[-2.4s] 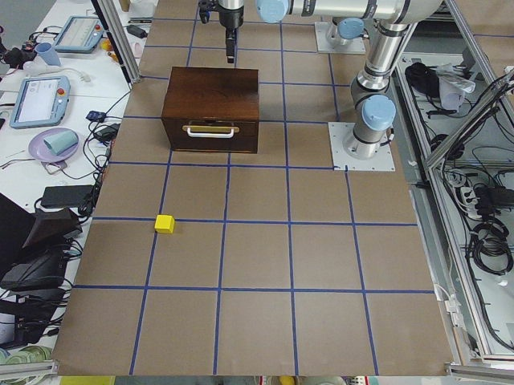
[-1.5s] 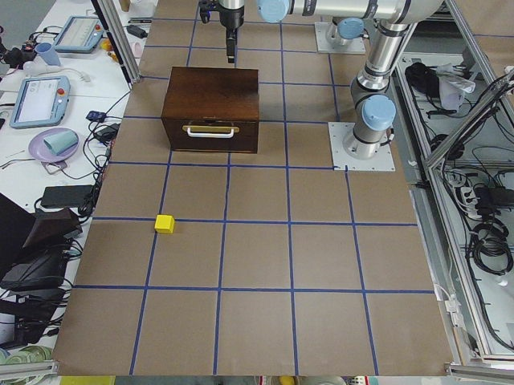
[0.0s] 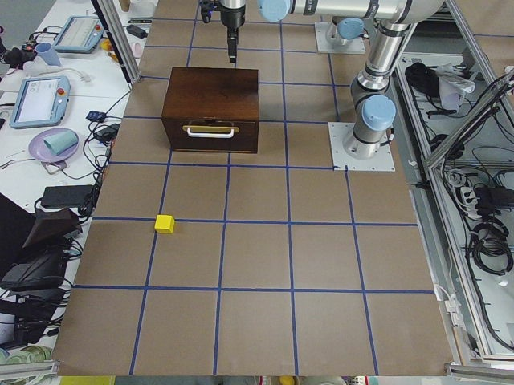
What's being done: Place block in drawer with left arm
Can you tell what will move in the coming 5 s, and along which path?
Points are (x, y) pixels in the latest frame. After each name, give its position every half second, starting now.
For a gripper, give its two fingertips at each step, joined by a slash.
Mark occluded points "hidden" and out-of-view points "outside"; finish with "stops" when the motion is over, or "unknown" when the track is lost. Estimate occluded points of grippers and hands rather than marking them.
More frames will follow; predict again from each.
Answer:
robot's left gripper: (233, 63)/(233, 46) (234, 63)/(234, 46) (229, 71)/(229, 53) (219, 97)/(220, 77) (208, 130)/(211, 109) (206, 153)/(209, 130) (206, 156)/(208, 132) (209, 155)/(210, 131) stops

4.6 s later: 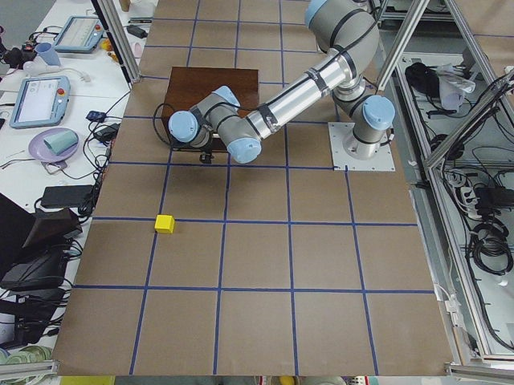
wooden drawer with white handle: (211, 117) (211, 117) (211, 118) (210, 122) (210, 129) (210, 134) (210, 138) (210, 141) stops
robot's left gripper: (212, 156)/(212, 133) (212, 156)/(212, 134) (211, 155)/(211, 138) (209, 160)/(211, 142) (210, 166)/(211, 148) (211, 172)/(213, 155) (213, 179)/(214, 162) (214, 183)/(215, 165) (208, 183)/(210, 160) (198, 190)/(201, 166) (180, 206)/(184, 183)

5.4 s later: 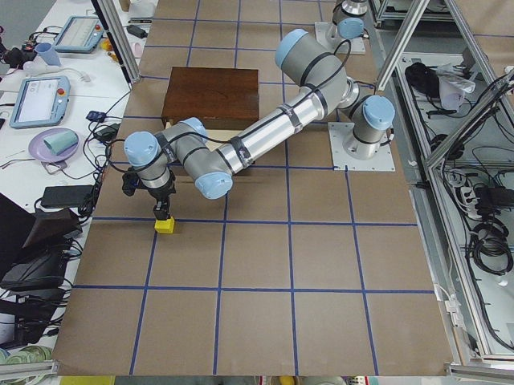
yellow block: (165, 224) (165, 224) (165, 224) (165, 224) (165, 224) (166, 221) (168, 212) (173, 196) (187, 169) (200, 142) (207, 133)
robot's left gripper: (169, 217)/(174, 193) (162, 225)/(167, 202) (161, 231)/(167, 208) (162, 233)/(168, 211) (164, 233)/(169, 213) (165, 230)/(169, 217) (165, 225)/(169, 212) (171, 202)/(175, 189) (187, 172)/(191, 158) (204, 146)/(205, 133) (210, 133)/(210, 122)

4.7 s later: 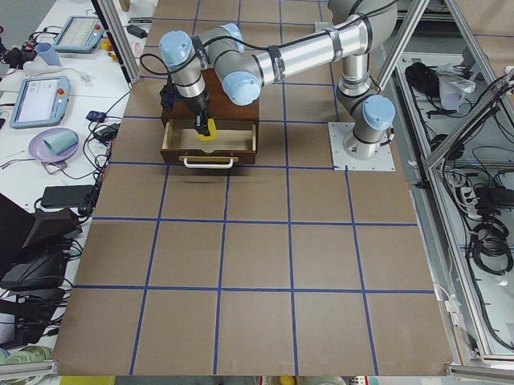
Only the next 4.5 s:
yellow block: (206, 130) (208, 135) (209, 140) stops
robot's left gripper: (208, 136)/(209, 124) (211, 137)/(211, 126) (210, 143)/(210, 132) (208, 144)/(209, 125) (215, 127)/(215, 107) (226, 100)/(226, 80) (235, 90)/(234, 71) (231, 71)/(229, 54) (228, 65)/(227, 49) (228, 65)/(228, 48)

